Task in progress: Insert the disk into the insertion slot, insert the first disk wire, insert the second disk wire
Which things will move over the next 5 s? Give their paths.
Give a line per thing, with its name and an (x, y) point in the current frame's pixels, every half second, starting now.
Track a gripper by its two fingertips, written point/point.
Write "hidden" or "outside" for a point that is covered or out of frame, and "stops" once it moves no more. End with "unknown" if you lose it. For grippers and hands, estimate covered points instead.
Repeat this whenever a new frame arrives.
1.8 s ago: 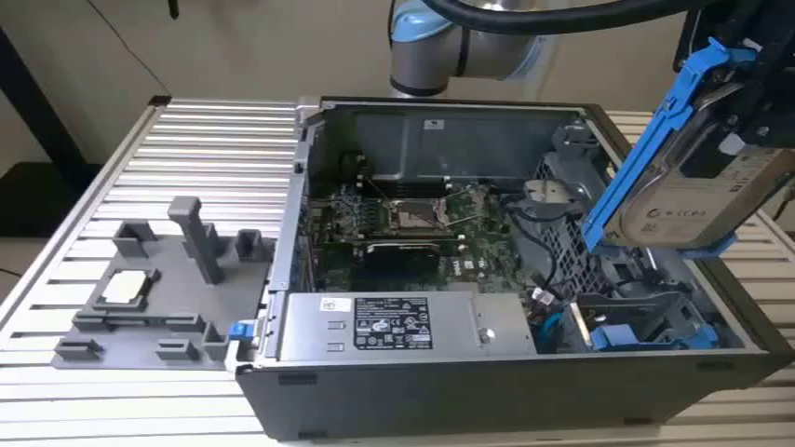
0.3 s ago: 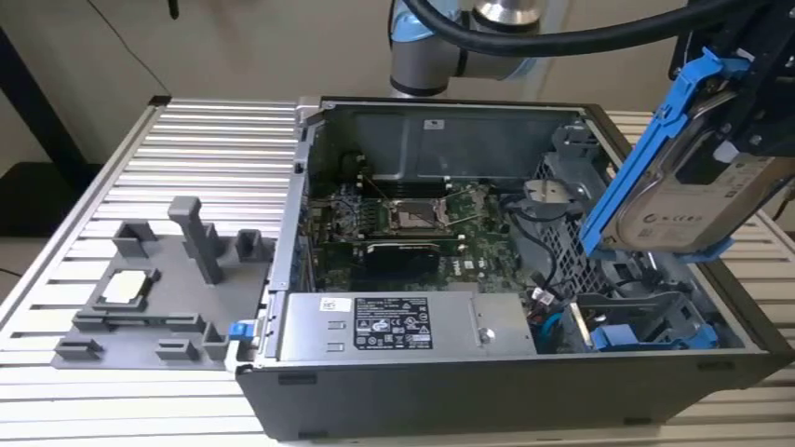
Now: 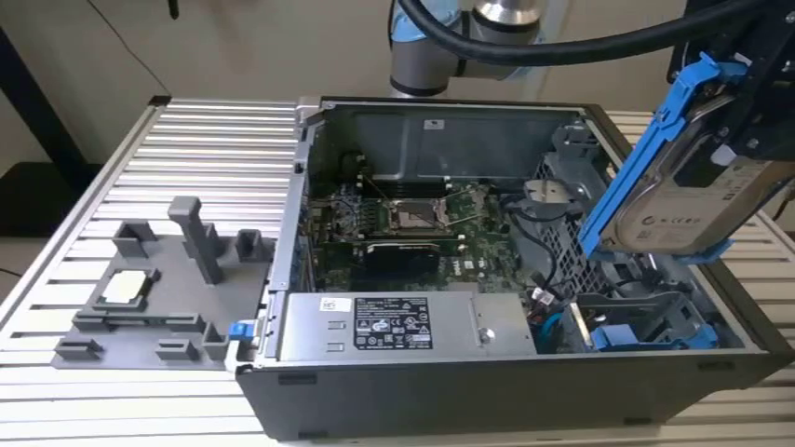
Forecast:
hard disk in blue caddy: (703, 169) (701, 179) (701, 190) (701, 201) (698, 210) (696, 218) (693, 226) (689, 235) (684, 244) (682, 249) (682, 255)
gripper: (670, 162)/(688, 183) (668, 168)/(686, 190) (667, 177)/(686, 199) (671, 190)/(691, 212) (674, 199)/(694, 222) (674, 207)/(693, 230) (671, 215)/(690, 238) (667, 223)/(686, 246) (663, 231)/(681, 254) (661, 237)/(679, 260) (661, 240)/(678, 263)

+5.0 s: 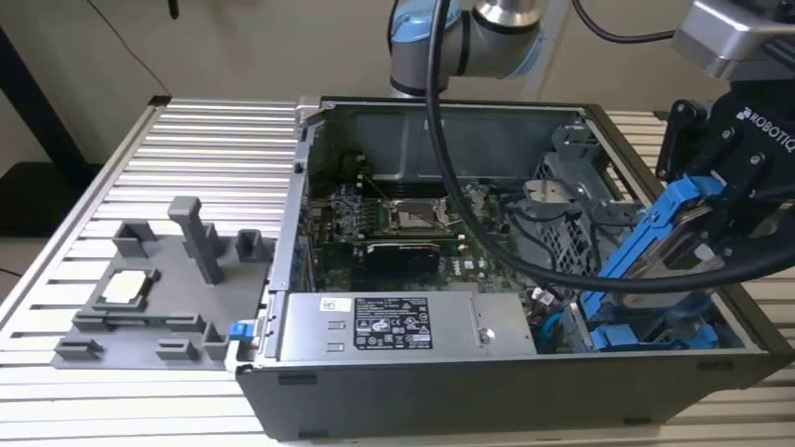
hard disk in blue caddy: (682, 255) (679, 257) (677, 261) (674, 264) (671, 264) (673, 259) (675, 257) (677, 260) (679, 263) (678, 266) (673, 270)
gripper: (661, 240)/(678, 263) (659, 242)/(675, 264) (657, 245)/(673, 267) (654, 250)/(669, 272) (650, 252)/(665, 274) (651, 245)/(666, 267) (652, 242)/(668, 265) (657, 243)/(673, 266) (658, 247)/(674, 270) (655, 252)/(671, 275) (651, 259)/(666, 282)

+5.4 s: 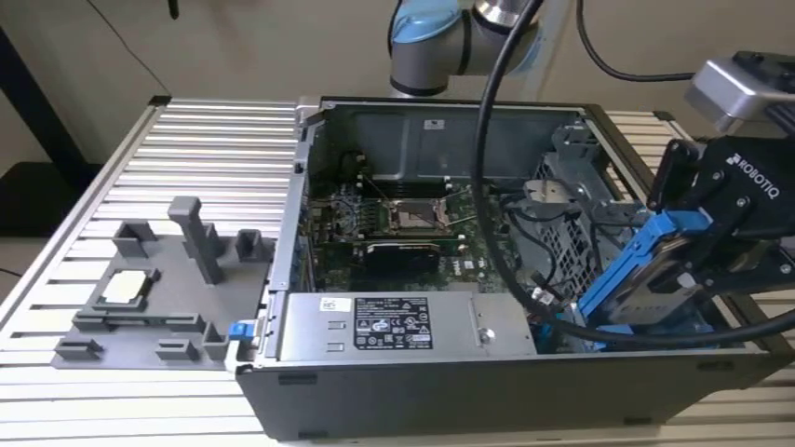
hard disk in blue caddy: (670, 274) (666, 279) (660, 286) (651, 297) (643, 308) (635, 319) (626, 330) stops
gripper: (647, 264)/(662, 287) (642, 271)/(656, 293) (637, 277)/(651, 299) (635, 280)/(649, 302) (634, 278)/(650, 304) (636, 268)/(658, 304) (648, 252)/(673, 289) (659, 237)/(686, 275) (666, 233)/(693, 270) (676, 227)/(702, 264) (674, 229)/(702, 265)

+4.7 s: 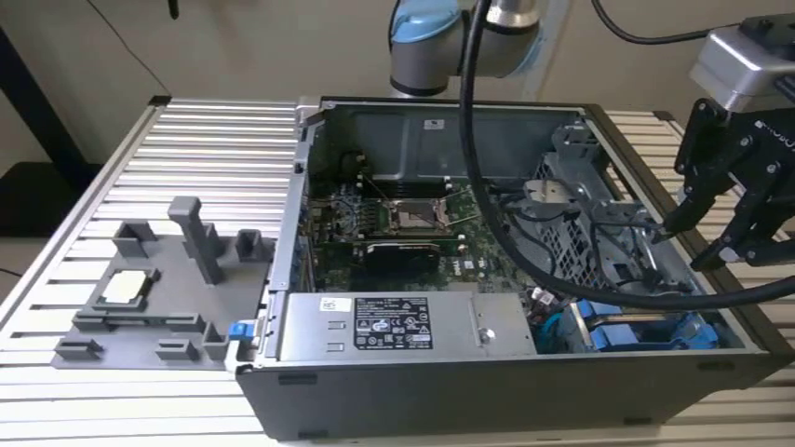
gripper: (678, 227)/(704, 264) (672, 230)/(701, 266) (678, 228)/(709, 264) (675, 225)/(706, 260) (672, 224)/(703, 259) (663, 221)/(693, 255) (660, 222)/(689, 255) (659, 222)/(688, 256) (663, 228)/(683, 251) (669, 236)/(676, 244) (669, 236)/(676, 244)

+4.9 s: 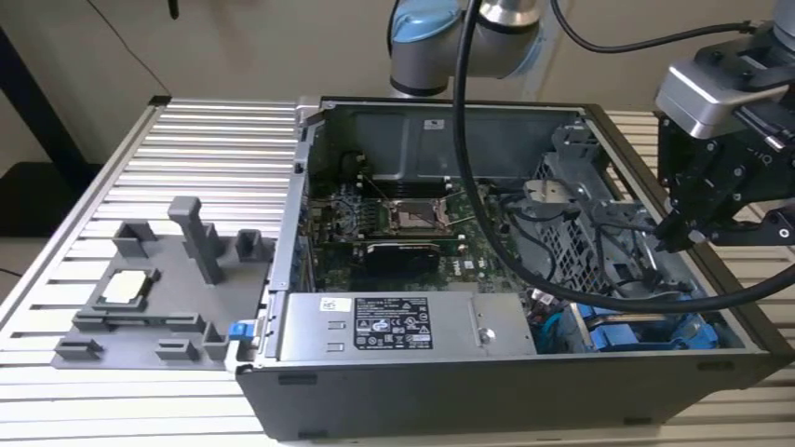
gripper: (669, 236)/(676, 244) (669, 236)/(676, 244) (673, 245)/(680, 253) (672, 251)/(679, 259) (670, 253)/(677, 260) (672, 255)/(680, 262) (670, 259)/(677, 267) (669, 262)/(676, 270) (669, 263)/(676, 270) (667, 265)/(674, 273) (665, 268)/(671, 276)

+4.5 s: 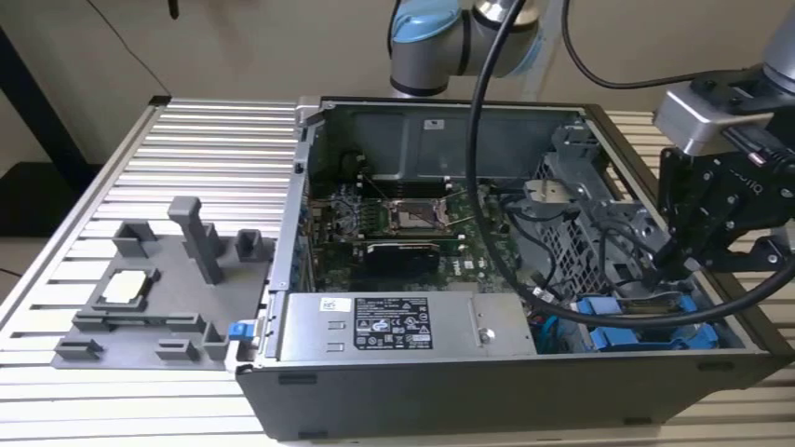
gripper: (667, 265)/(674, 273) (665, 268)/(671, 276) (663, 272)/(669, 280) (662, 275)/(668, 283) (660, 279)/(666, 287) (664, 284)/(670, 292) (664, 287)/(669, 295) stops

